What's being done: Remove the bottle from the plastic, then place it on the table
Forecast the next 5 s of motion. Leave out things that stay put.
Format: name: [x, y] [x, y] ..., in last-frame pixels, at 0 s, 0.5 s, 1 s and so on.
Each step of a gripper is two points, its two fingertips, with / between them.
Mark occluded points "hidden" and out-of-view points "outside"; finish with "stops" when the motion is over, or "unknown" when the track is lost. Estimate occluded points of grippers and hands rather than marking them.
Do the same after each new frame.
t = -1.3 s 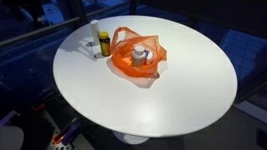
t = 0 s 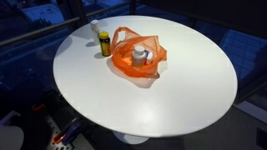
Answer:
white pill bottle with tan label: [139, 57] [139, 57] [139, 57] [139, 57] [139, 57] [139, 57] [139, 57] [139, 57] [139, 57] [140, 53] [140, 38]
gripper: [61, 5]/[45, 2] outside [115, 4]/[104, 1] [133, 10]/[125, 6] [147, 19]/[140, 13] [149, 22]/[142, 16] [149, 28]/[142, 21] [147, 45]/[142, 37] [142, 55]/[138, 46] [141, 55]/[139, 51] [143, 34]/[140, 30]

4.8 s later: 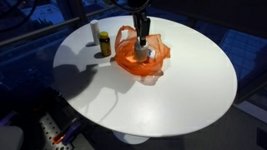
white pill bottle with tan label: [141, 50] [139, 22] [128, 9] [119, 8] [116, 12] [113, 21] [110, 30] [113, 37] stops
gripper: [143, 45]/[140, 41] [140, 17]/[137, 13] outside outside [117, 4]/[112, 2] [111, 13]/[106, 10] [112, 25]/[107, 23] [116, 32]/[111, 30] [118, 27]/[108, 23] [109, 12]/[97, 7] outside

